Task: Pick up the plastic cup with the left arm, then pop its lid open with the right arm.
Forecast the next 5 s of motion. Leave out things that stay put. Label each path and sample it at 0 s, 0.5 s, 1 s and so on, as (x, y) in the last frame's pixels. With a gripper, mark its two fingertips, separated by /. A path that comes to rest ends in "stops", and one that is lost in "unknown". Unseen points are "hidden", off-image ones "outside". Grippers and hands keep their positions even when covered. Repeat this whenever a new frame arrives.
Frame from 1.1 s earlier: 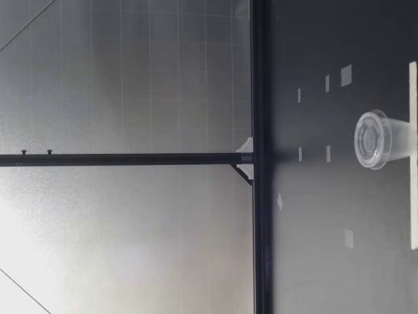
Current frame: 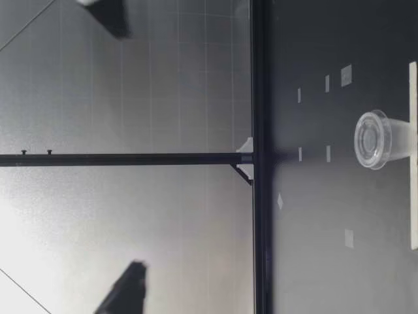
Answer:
clear plastic cup with lid: (383, 139) (383, 139) (383, 139) (383, 139) (383, 139) (383, 139) (378, 134) (379, 129) (382, 124) (385, 121) (292, 144)
left gripper: (143, 264)/(136, 262) (279, 233)/(262, 224) (365, 205)/(340, 202) (396, 189)/(367, 189) (408, 173)/(374, 177) (413, 155)/(375, 163) (412, 141)/(371, 151) (408, 135)/(371, 144) (403, 131)/(373, 139) (409, 127)/(378, 135) (318, 144)/(295, 150)
right gripper: (124, 37)/(121, 35) (237, 94)/(233, 92) (311, 128)/(306, 126) (338, 128)/(332, 126) (353, 128)/(347, 127) (367, 126)/(360, 125) (374, 122)/(368, 121) (379, 117)/(372, 117) (383, 111)/(377, 112) (381, 110)/(375, 110) (282, 90)/(284, 90)

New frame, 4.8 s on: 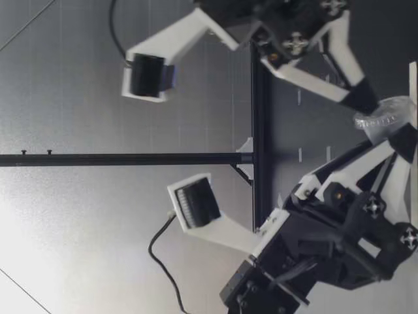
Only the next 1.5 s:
clear plastic cup with lid: (387, 121) (150, 177) (130, 169) (145, 149)
left gripper: (413, 126)/(379, 135) (176, 173)/(168, 171) (153, 161)/(148, 161) (170, 135)/(164, 139)
right gripper: (375, 111)/(369, 110) (142, 60)/(157, 60) (99, 72)/(166, 81) (71, 108)/(148, 118)

